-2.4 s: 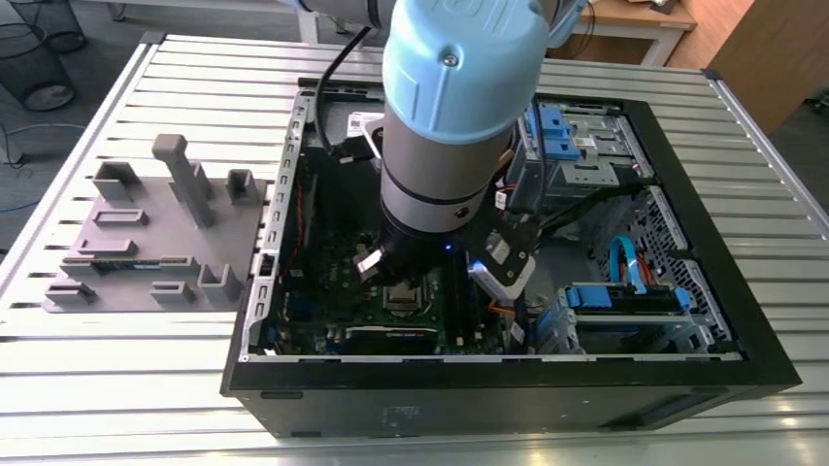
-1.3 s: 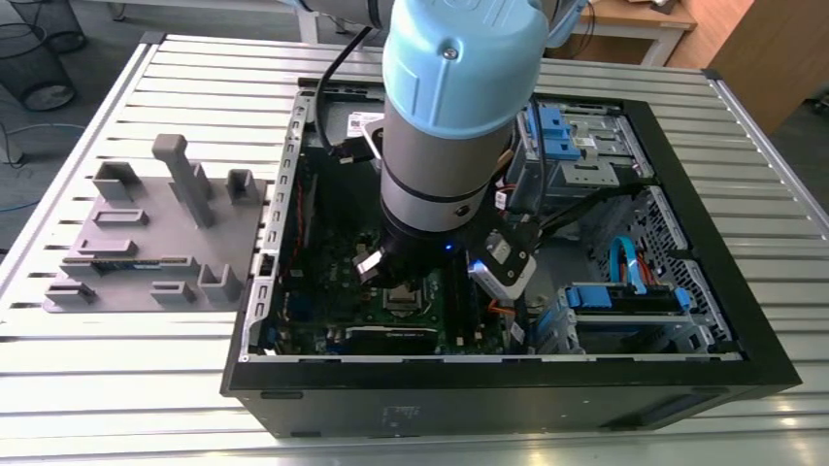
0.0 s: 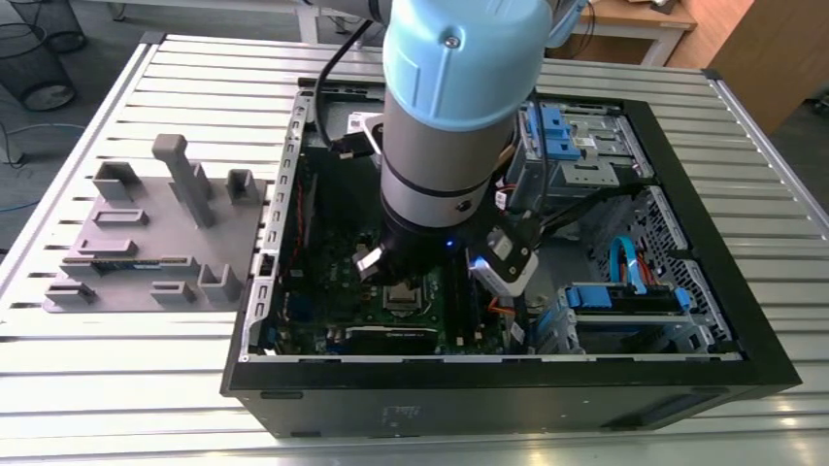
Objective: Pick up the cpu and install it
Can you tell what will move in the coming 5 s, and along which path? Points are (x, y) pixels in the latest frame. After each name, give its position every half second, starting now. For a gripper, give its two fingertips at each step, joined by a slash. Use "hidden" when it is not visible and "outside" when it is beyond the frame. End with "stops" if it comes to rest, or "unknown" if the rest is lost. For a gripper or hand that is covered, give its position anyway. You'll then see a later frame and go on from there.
gripper: (417, 286)/(416, 286) (417, 282)/(417, 282) (418, 280)/(417, 280) (418, 279)/(417, 280) (418, 279)/(417, 279) (417, 277)/(417, 277) stops

